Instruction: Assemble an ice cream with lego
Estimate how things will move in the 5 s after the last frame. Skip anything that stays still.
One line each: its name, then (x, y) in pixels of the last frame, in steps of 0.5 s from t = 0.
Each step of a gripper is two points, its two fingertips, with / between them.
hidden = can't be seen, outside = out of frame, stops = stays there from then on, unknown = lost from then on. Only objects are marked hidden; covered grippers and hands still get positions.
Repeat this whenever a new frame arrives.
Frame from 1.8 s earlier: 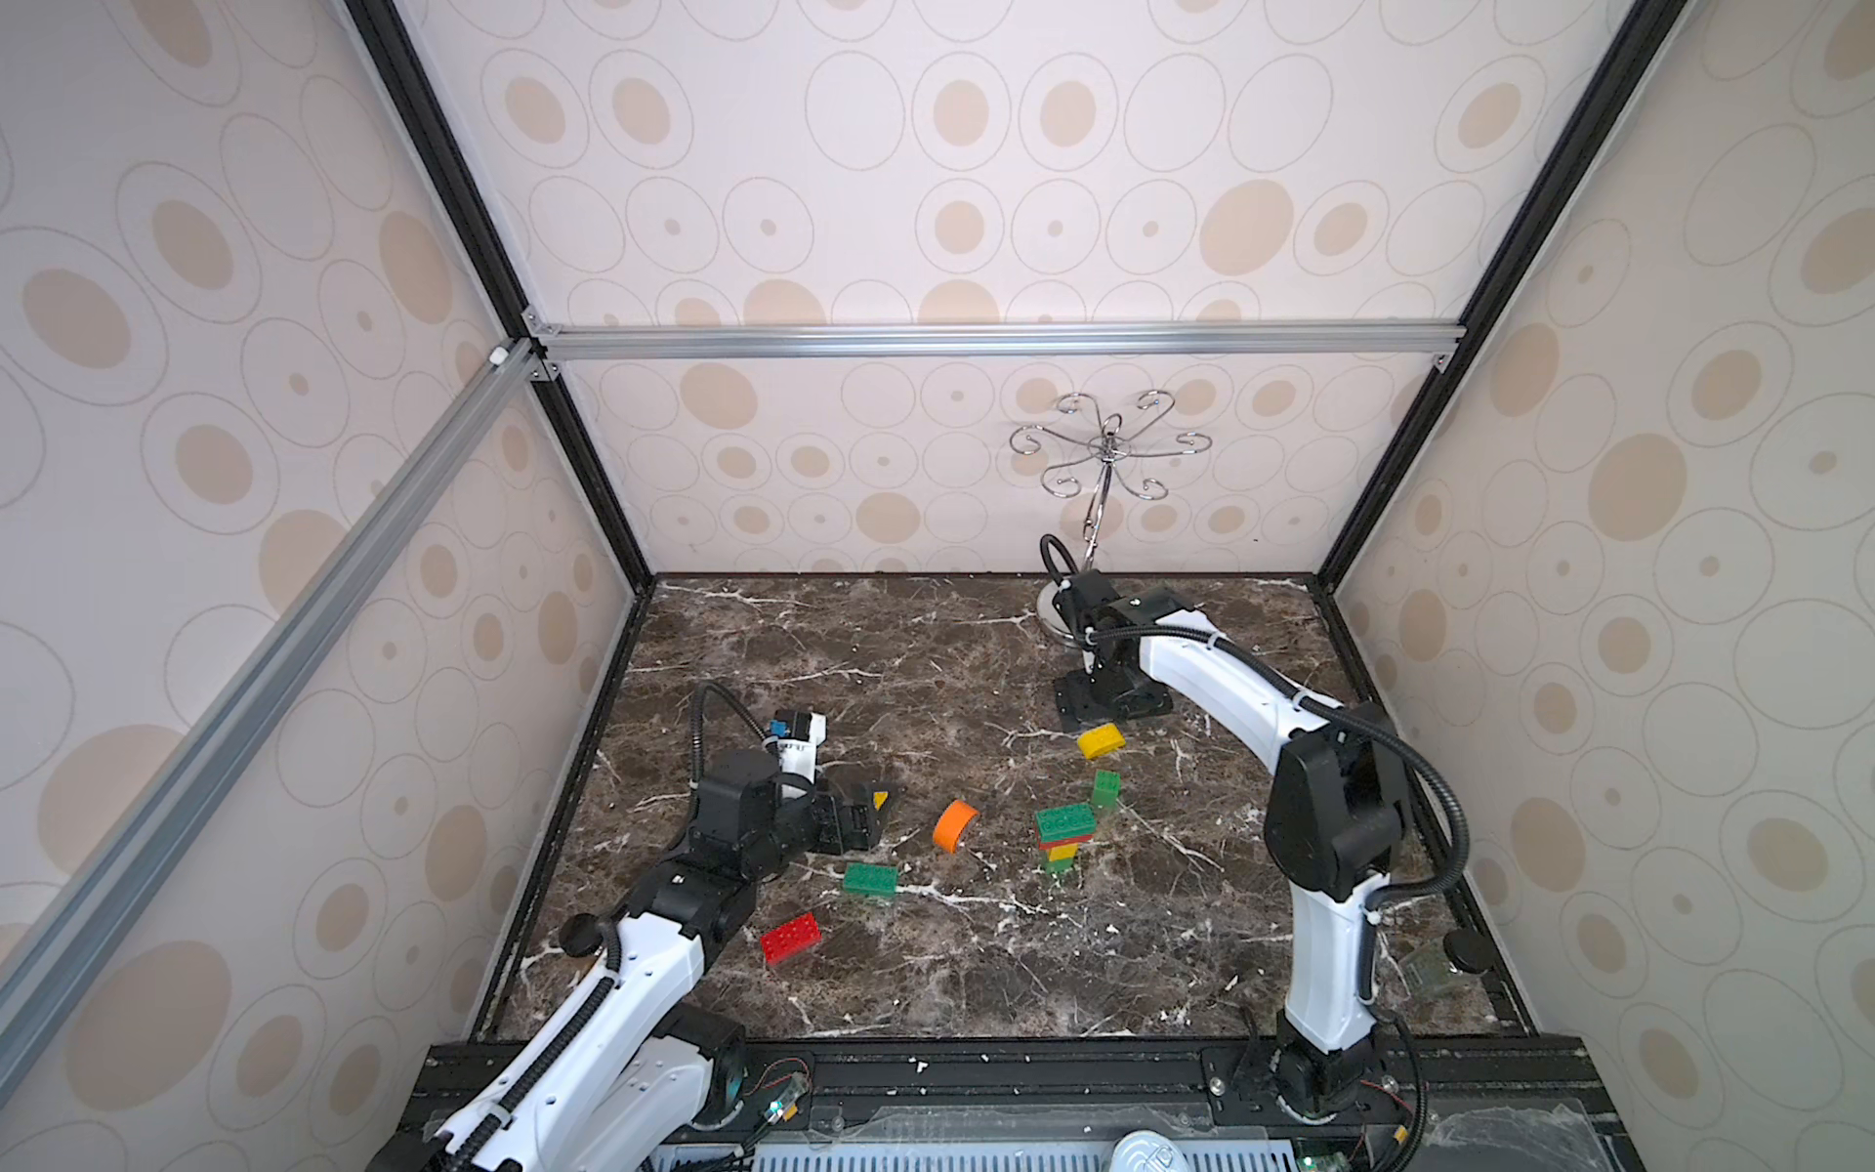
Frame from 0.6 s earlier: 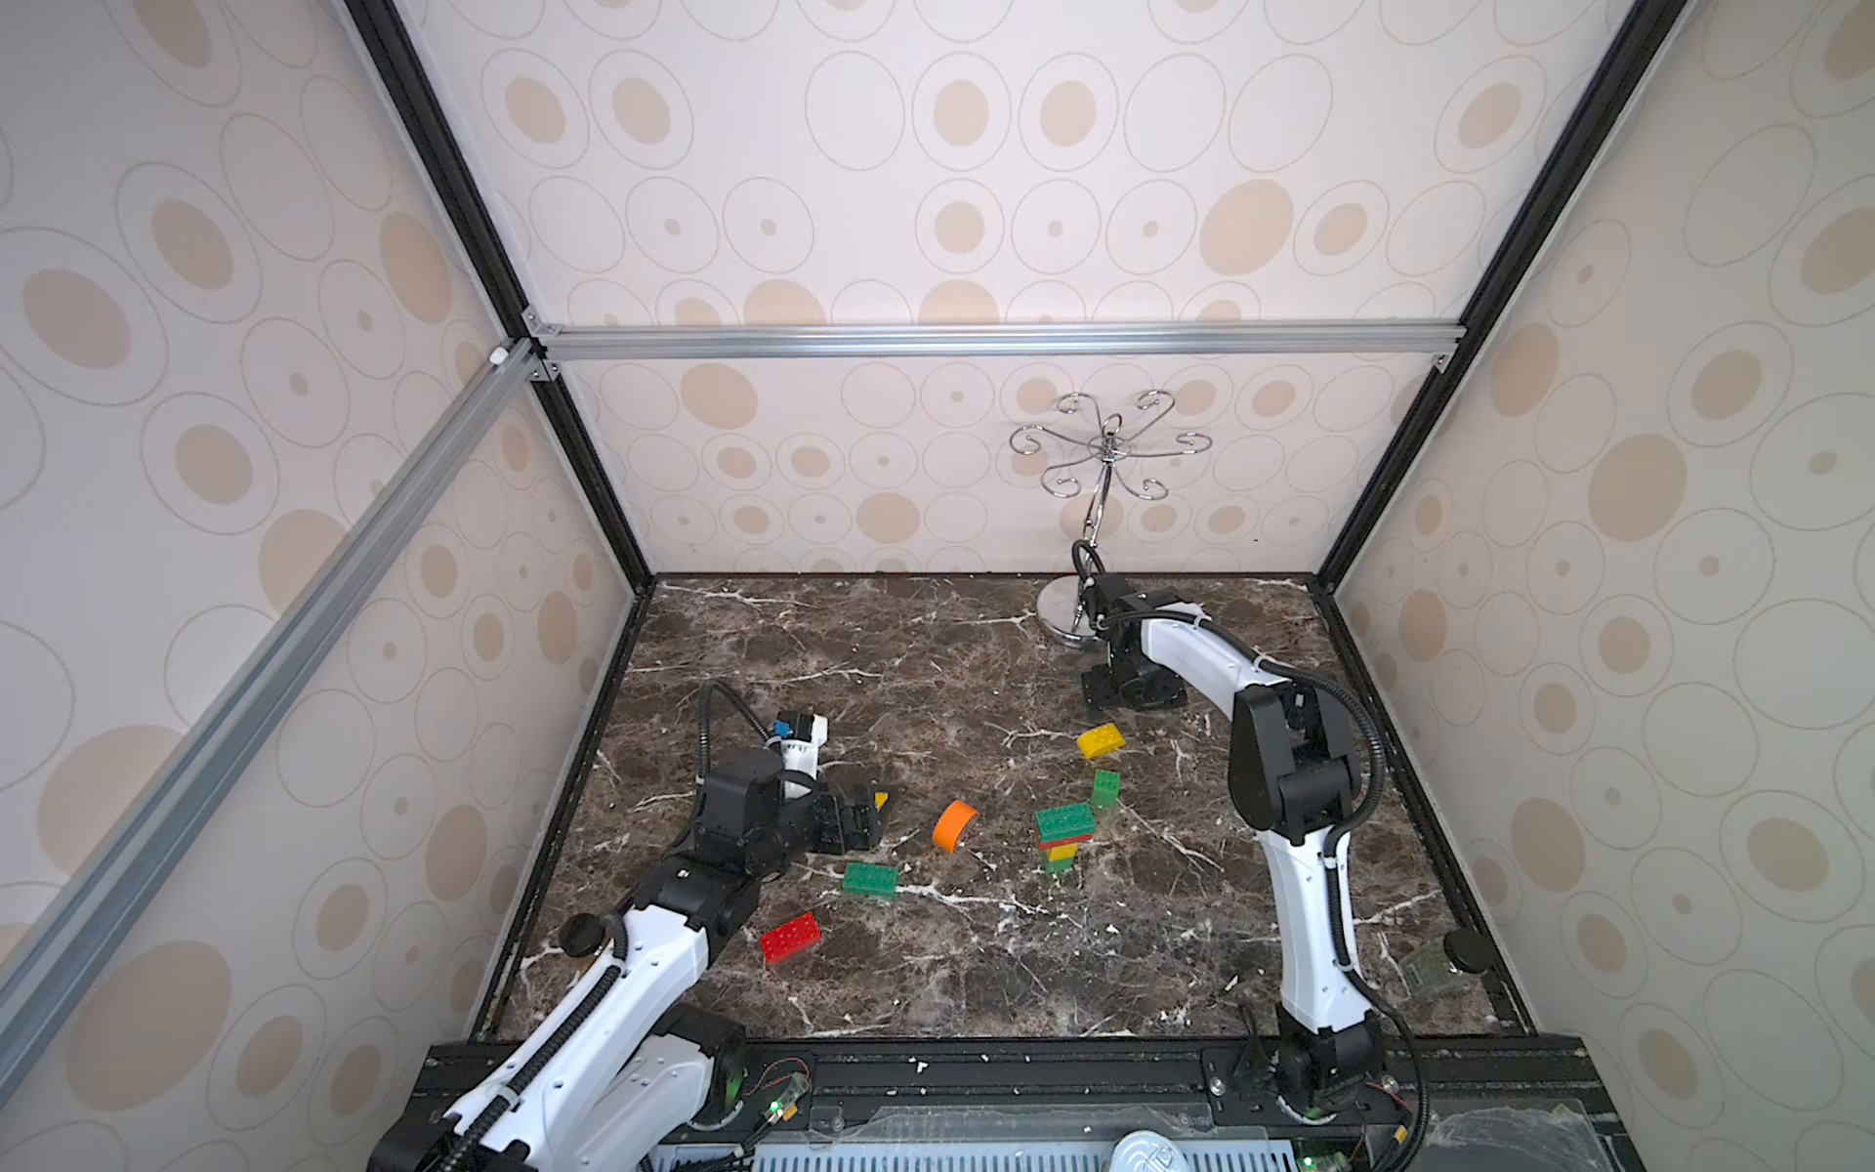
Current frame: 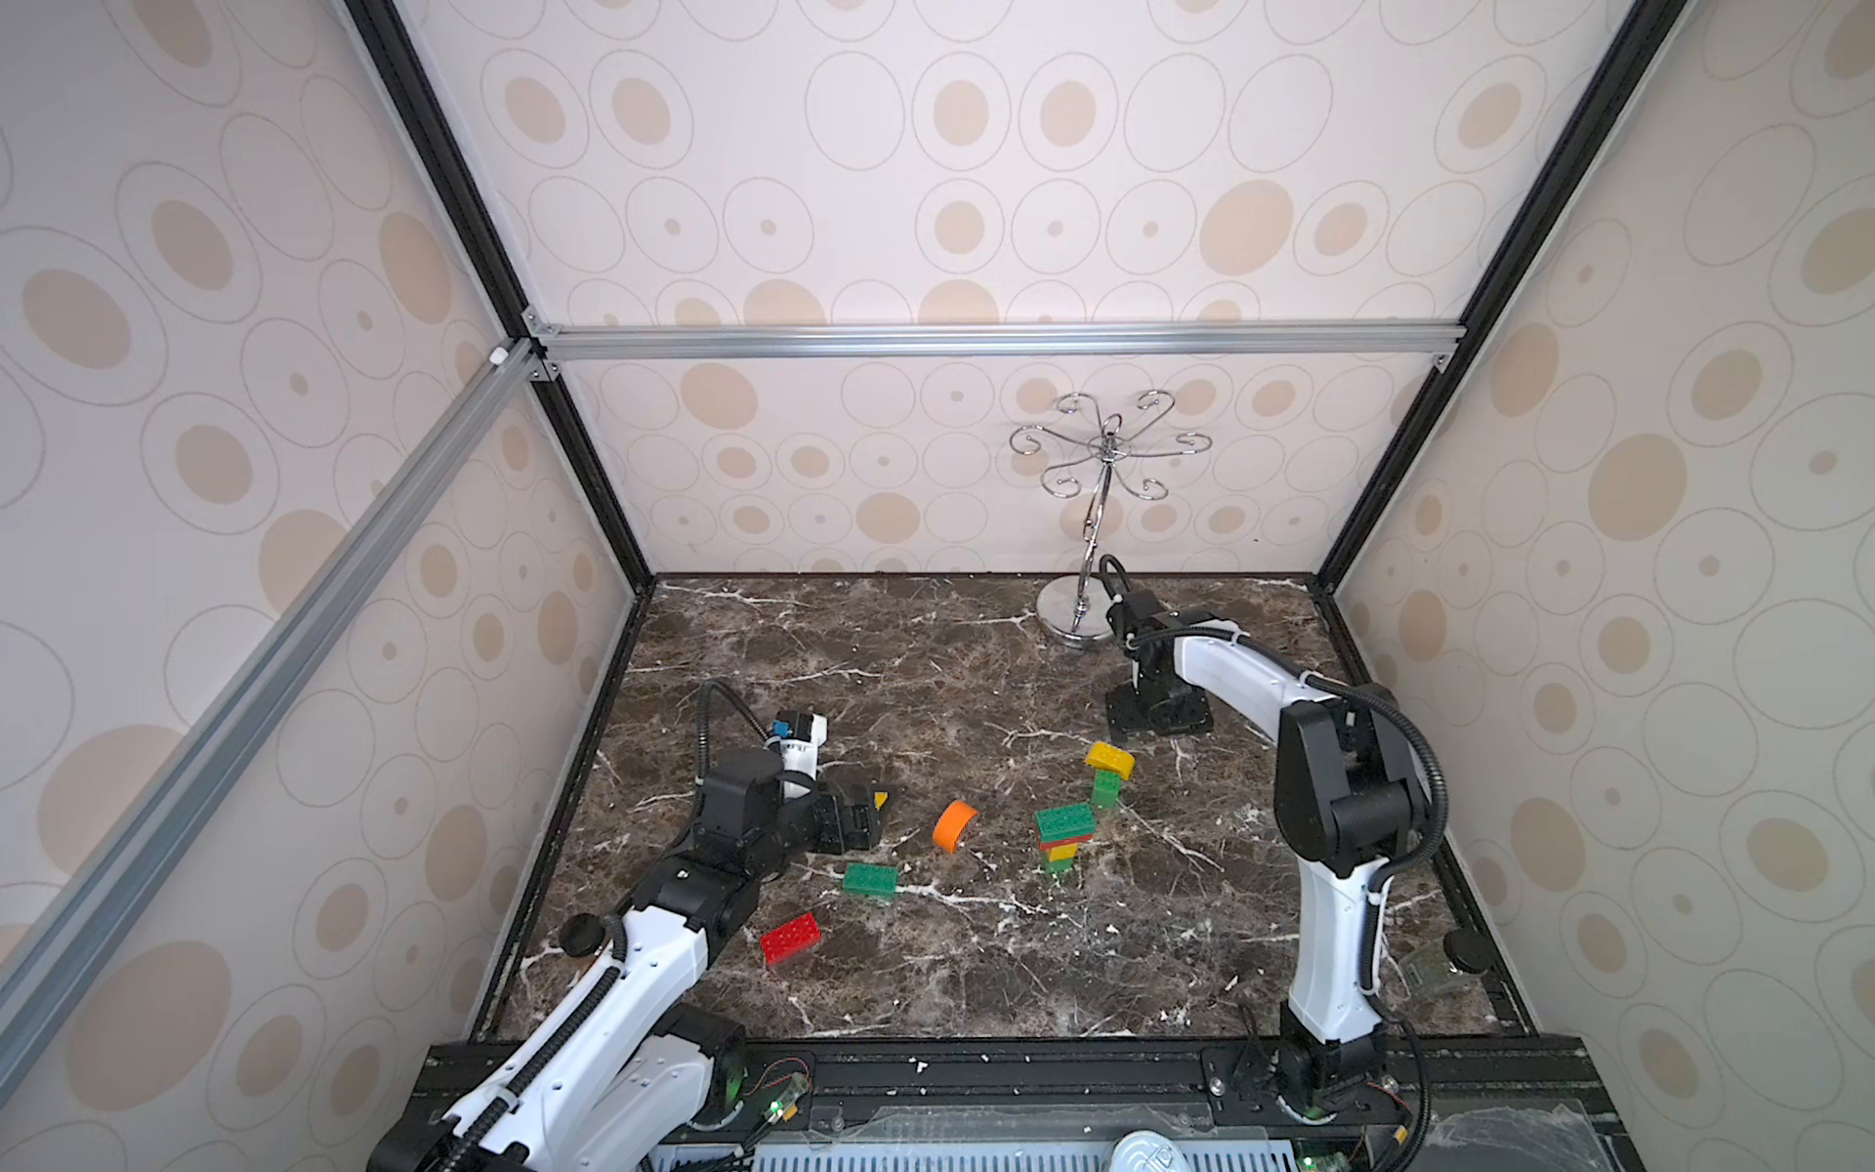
yellow rounded lego brick: (1110, 759) (1110, 759) (1112, 761) (1113, 762) (1113, 762) (1113, 762) (1113, 762) (1113, 762) (1116, 756) (1111, 737) (1063, 771)
robot's right gripper: (1128, 735)/(1187, 730) (1107, 735)/(1158, 724) (1096, 763)/(1145, 741) (1104, 764)/(1143, 745) (1106, 761)/(1135, 748) (1100, 760)/(1129, 747) (1099, 758)/(1129, 744) (1101, 756)/(1126, 745) (1107, 748)/(1123, 740) (1109, 731)/(1124, 720) (1073, 785)/(1075, 764)

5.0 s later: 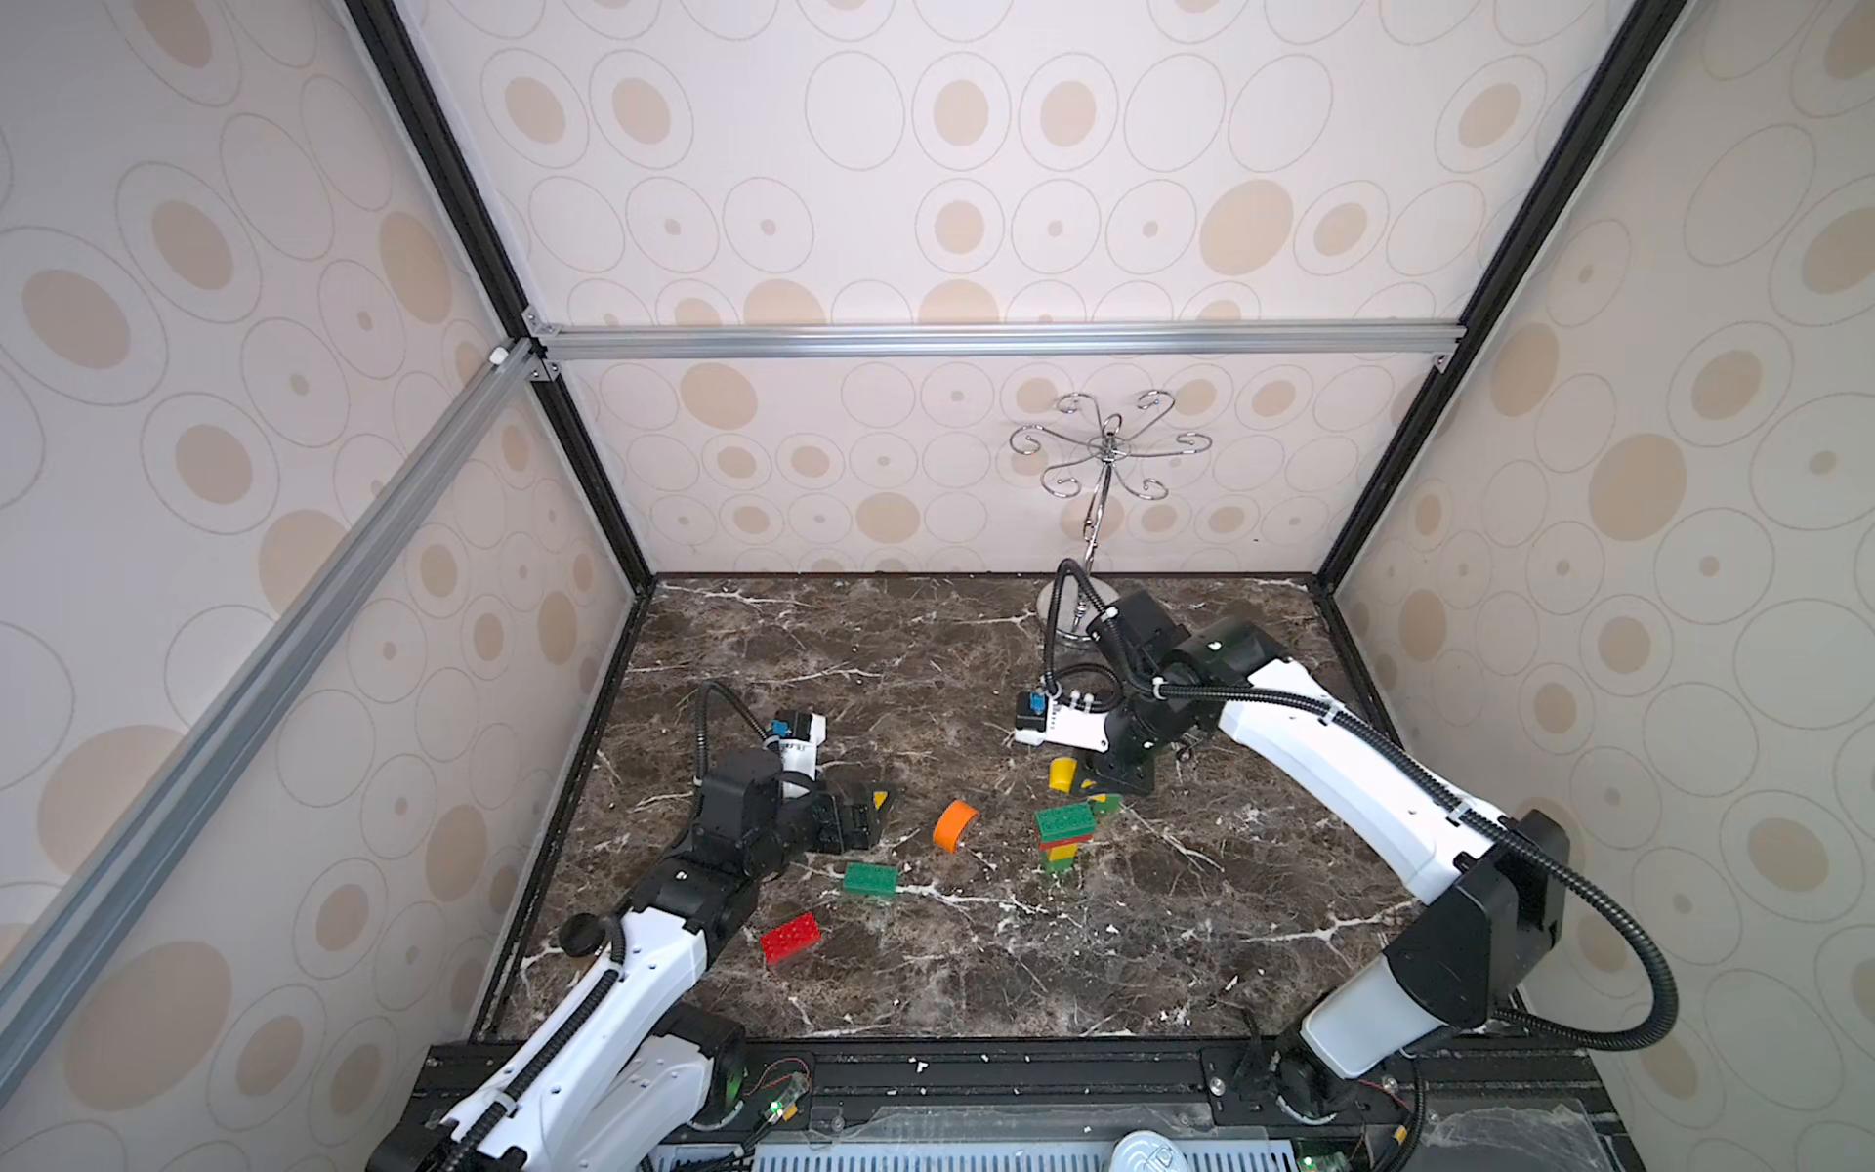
yellow rounded lego brick: (1063, 771) (1051, 785) (1046, 795) stops
robot's right gripper: (1073, 785)/(1075, 764) (1064, 807)/(1060, 784) (1059, 809)/(1054, 787) stops

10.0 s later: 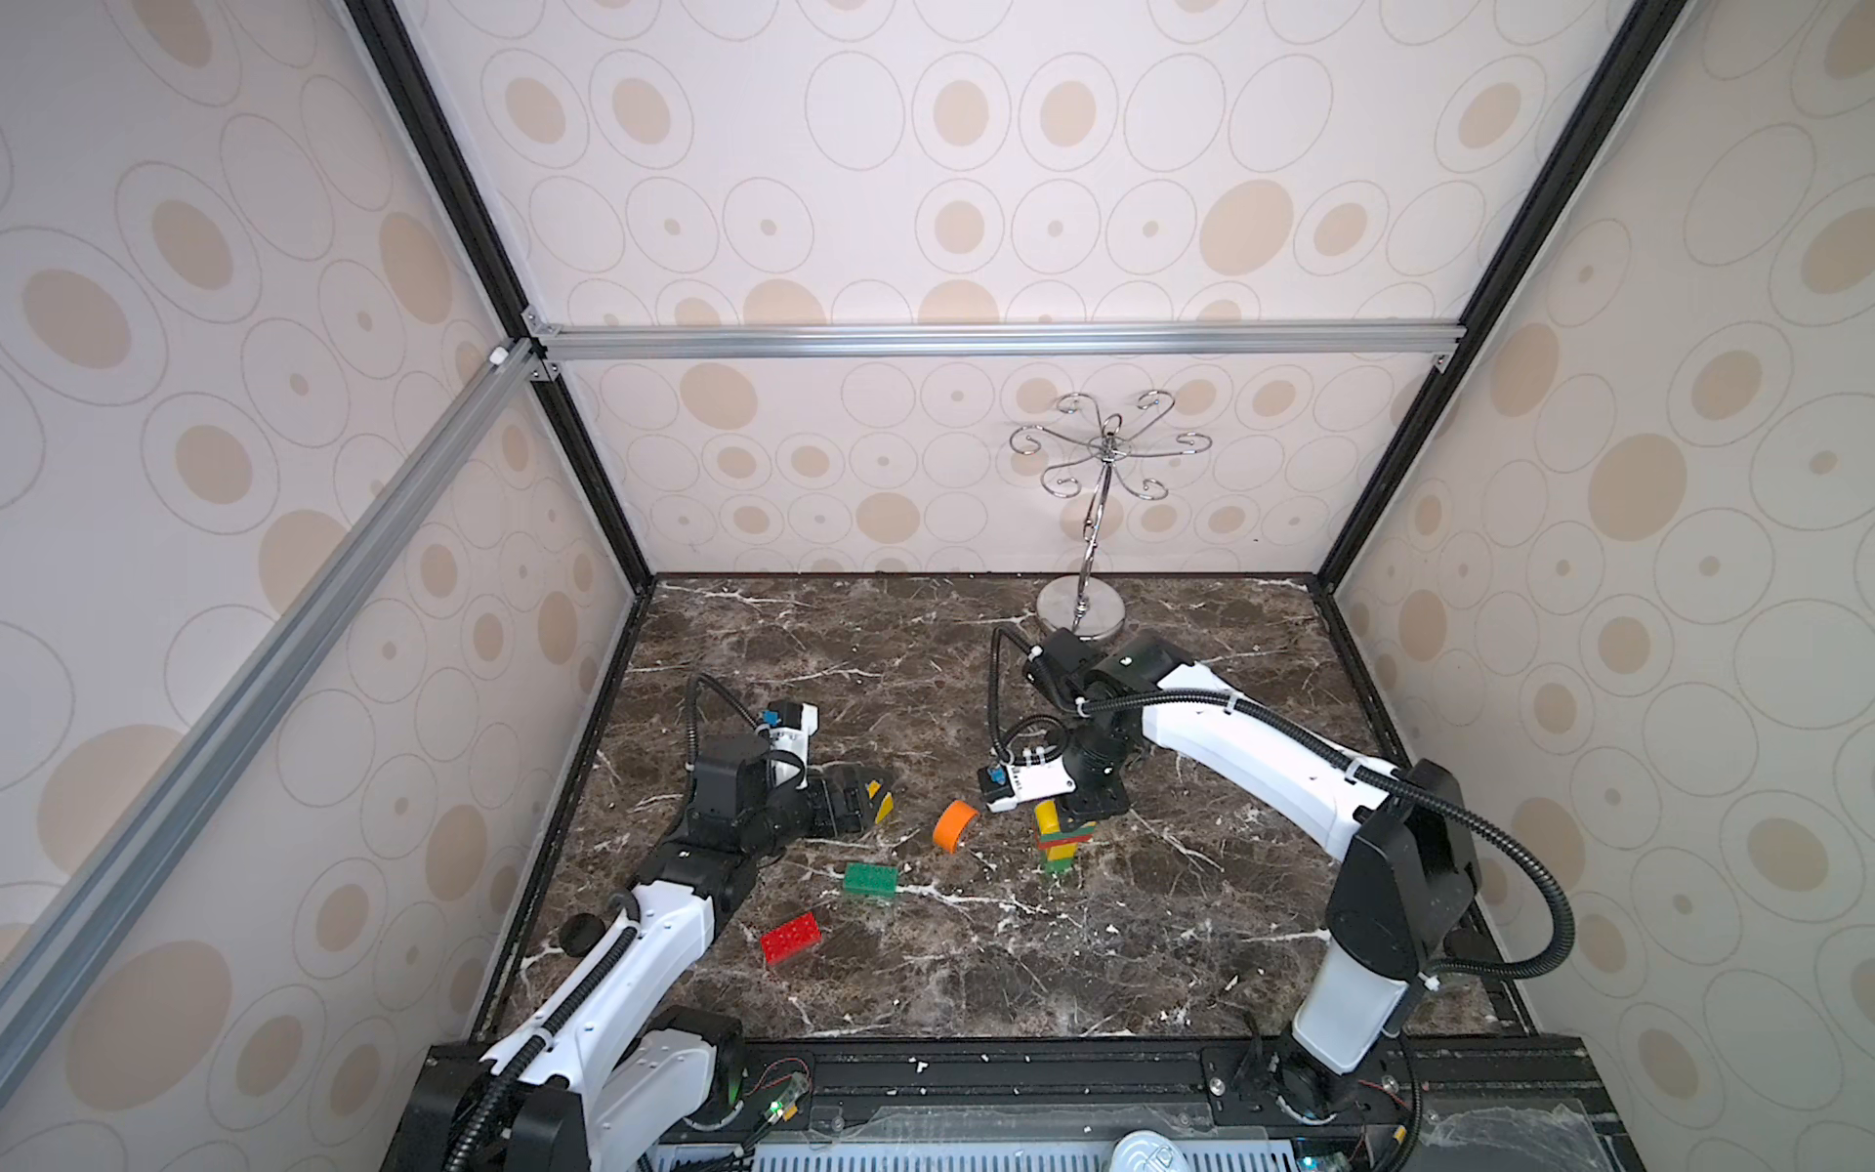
robot's right gripper: (1063, 823)/(1057, 801) (1063, 829)/(1058, 807) (1060, 830)/(1057, 809) (1060, 826)/(1056, 804) (1067, 844)/(1062, 817) (1070, 852)/(1062, 815) (1072, 847)/(1064, 782) (1075, 830)/(1097, 751) (1064, 820)/(1126, 770) (1052, 845)/(1122, 809) (1041, 838)/(1114, 808)

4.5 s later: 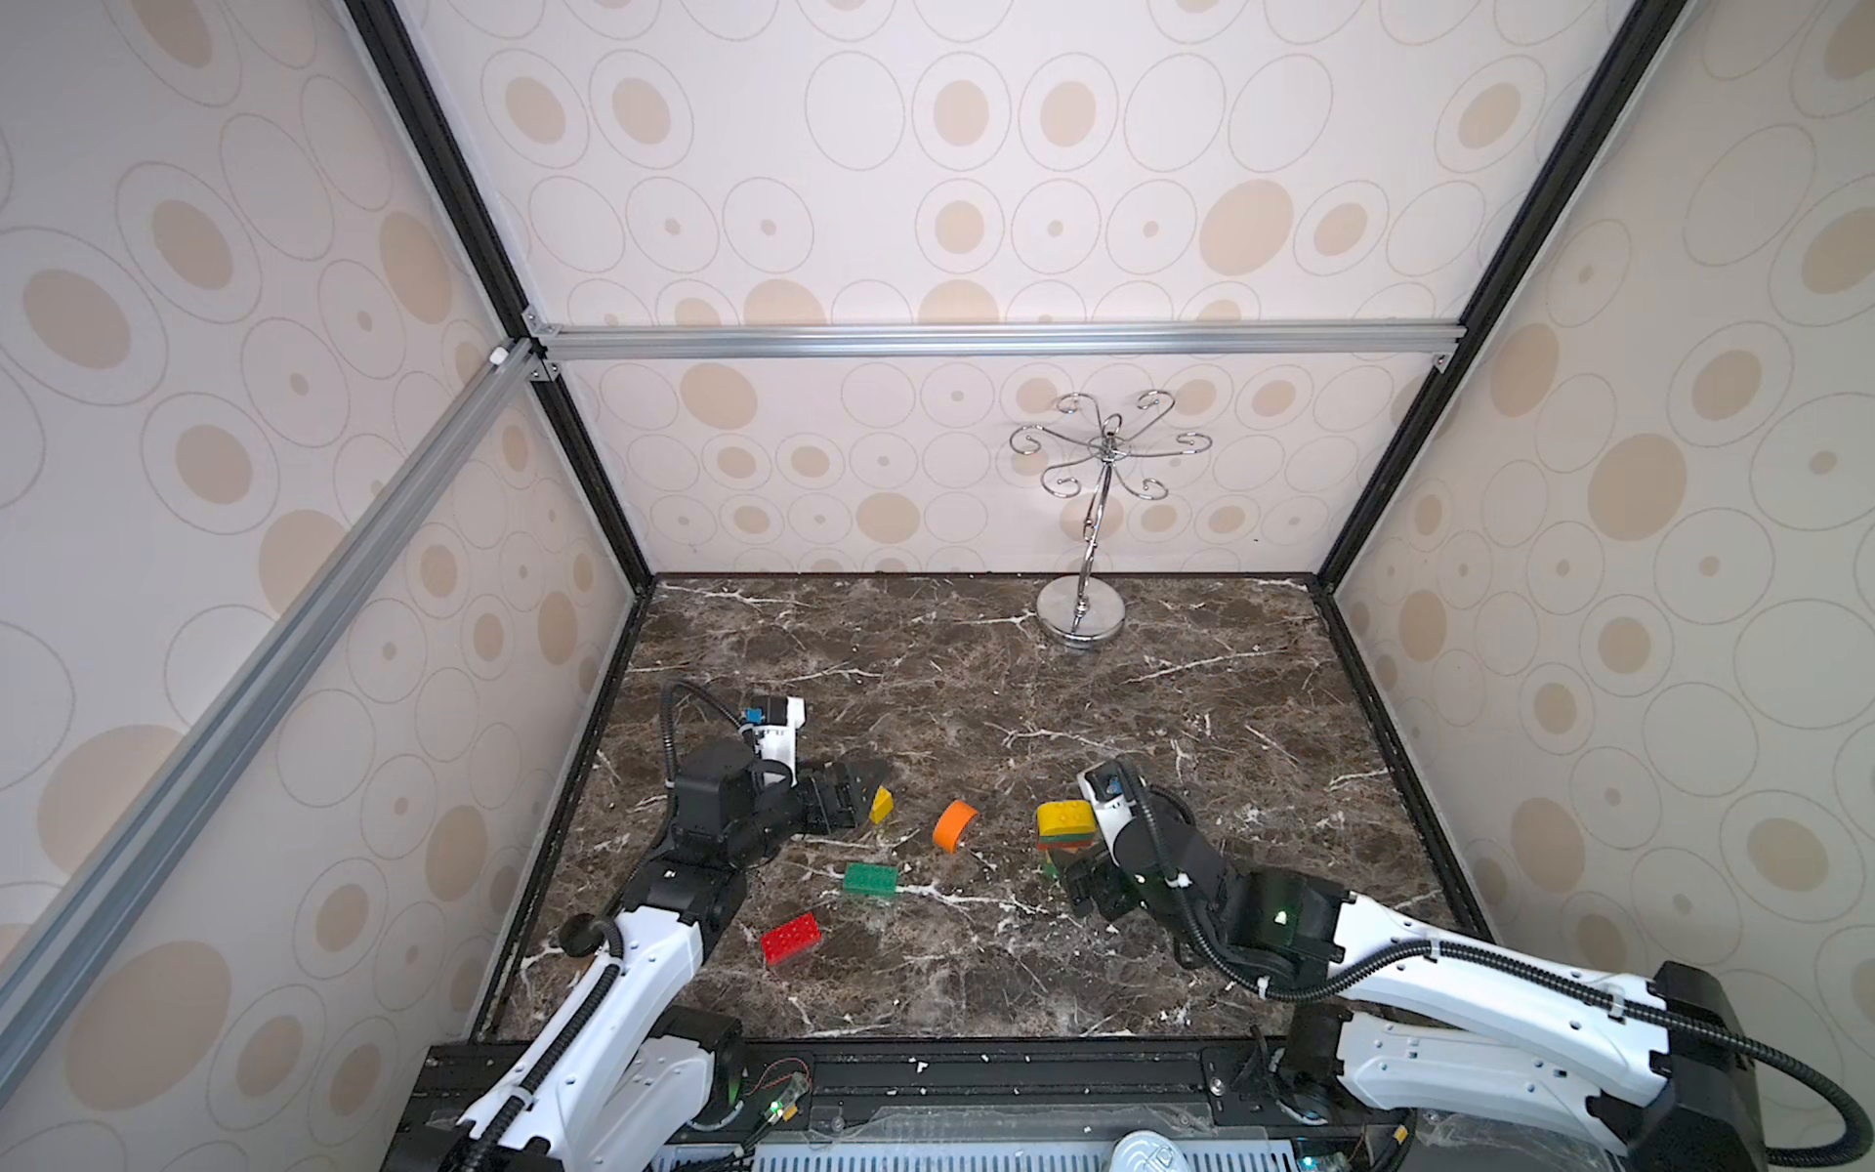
yellow rounded lego brick: (1063, 817) (1063, 817) (1063, 817) (1063, 817) (1063, 817) (1066, 812) (1079, 786) (1093, 759) (1123, 773) (1156, 798) (1159, 826)
green, red and yellow lego stack: (1060, 844) (1060, 844) (1060, 844) (1060, 844) (1060, 844) (1066, 841) (1079, 819) (1093, 796) (1129, 817) (1169, 849) (1180, 882)
robot's right gripper: (1052, 845)/(1122, 809) (1041, 838)/(1114, 808) (1034, 836)/(1107, 814) (1037, 830)/(1109, 813) (1033, 824)/(1103, 809) (1042, 820)/(1094, 809) (1043, 818)/(1090, 808) (1056, 779)/(1105, 767) (1134, 752)/(1185, 745) (1140, 802)/(1187, 791) (1137, 849)/(1182, 836)

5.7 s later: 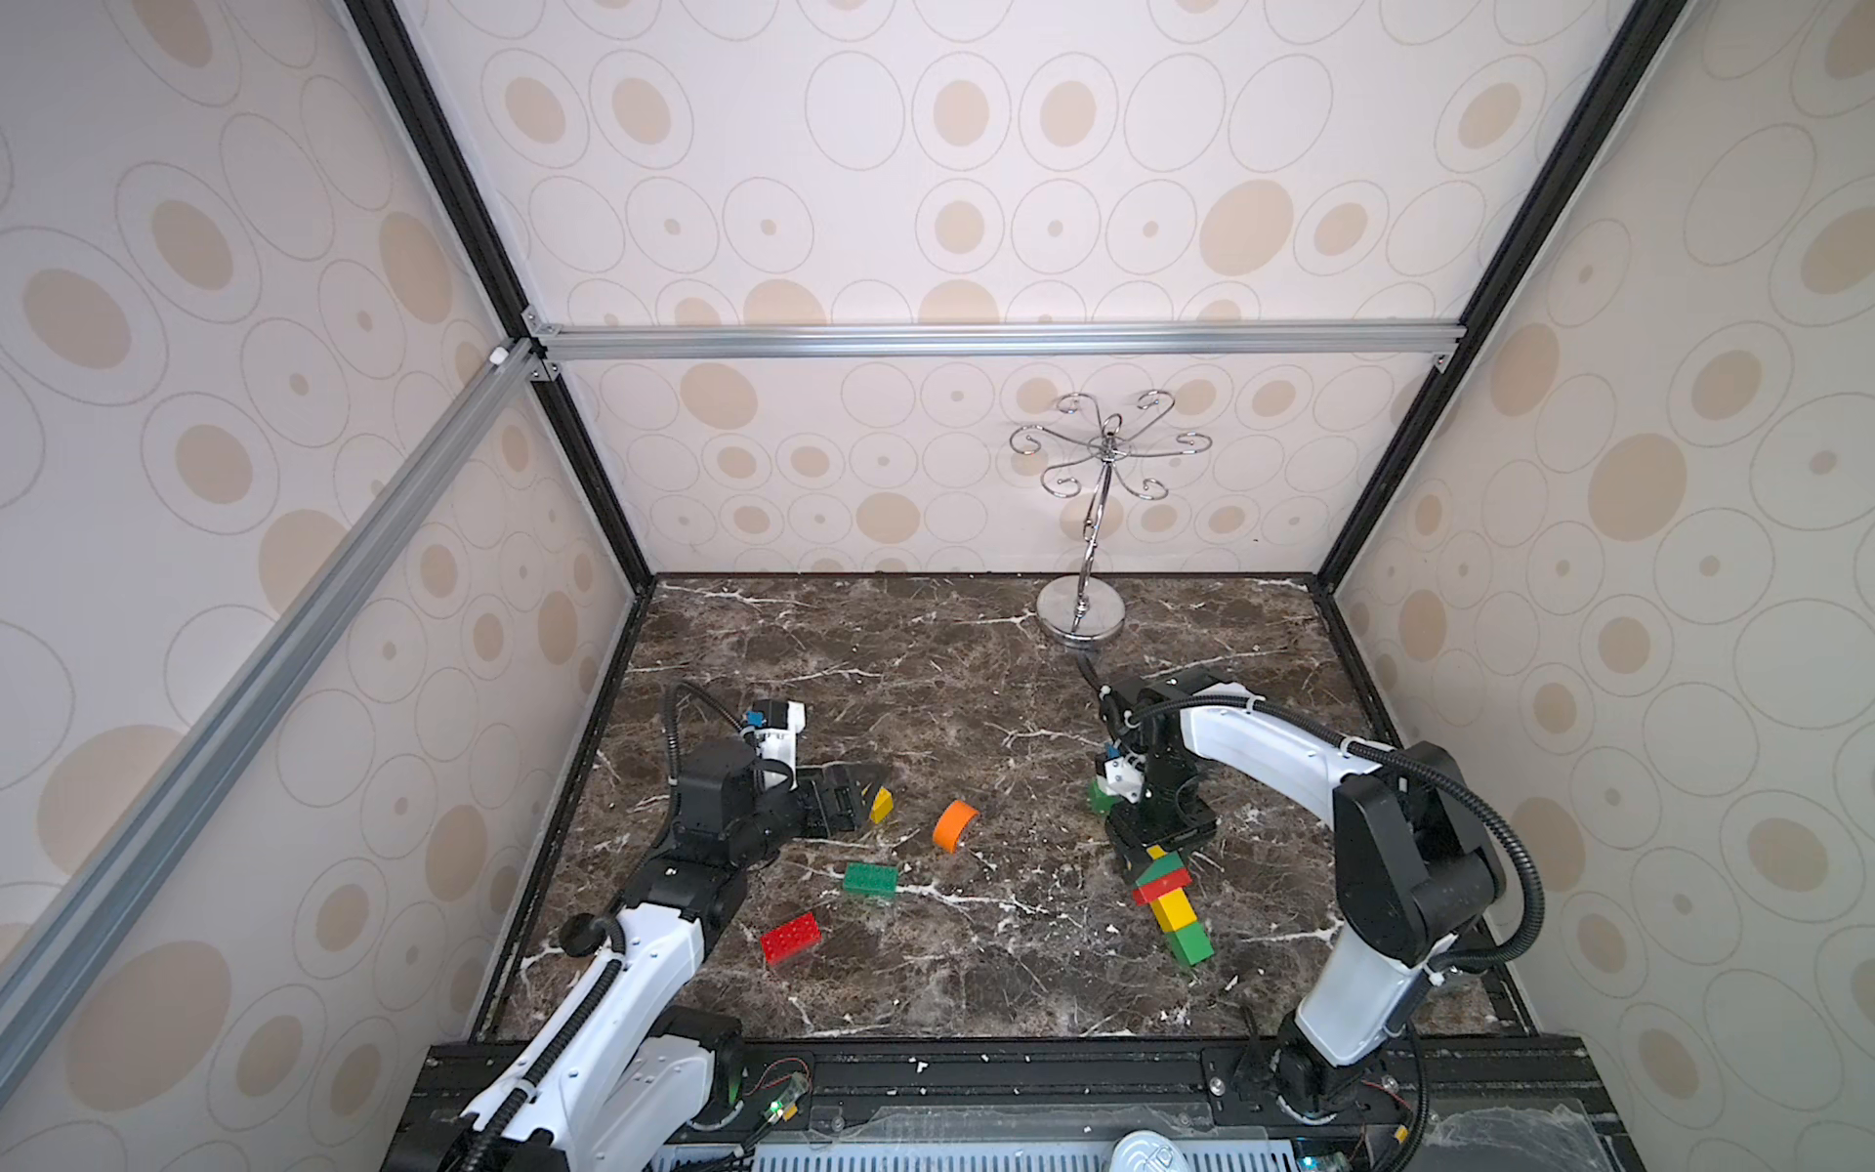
robot's right gripper: (1128, 879)/(1170, 863) (1129, 892)/(1169, 874) (1128, 902)/(1167, 882) (1129, 907)/(1168, 885) (1128, 909)/(1166, 886) (1125, 914)/(1163, 890) (1126, 916)/(1162, 891) (1128, 917)/(1164, 892) (1127, 920)/(1167, 893) (1118, 913)/(1175, 876) (1113, 908)/(1175, 872)

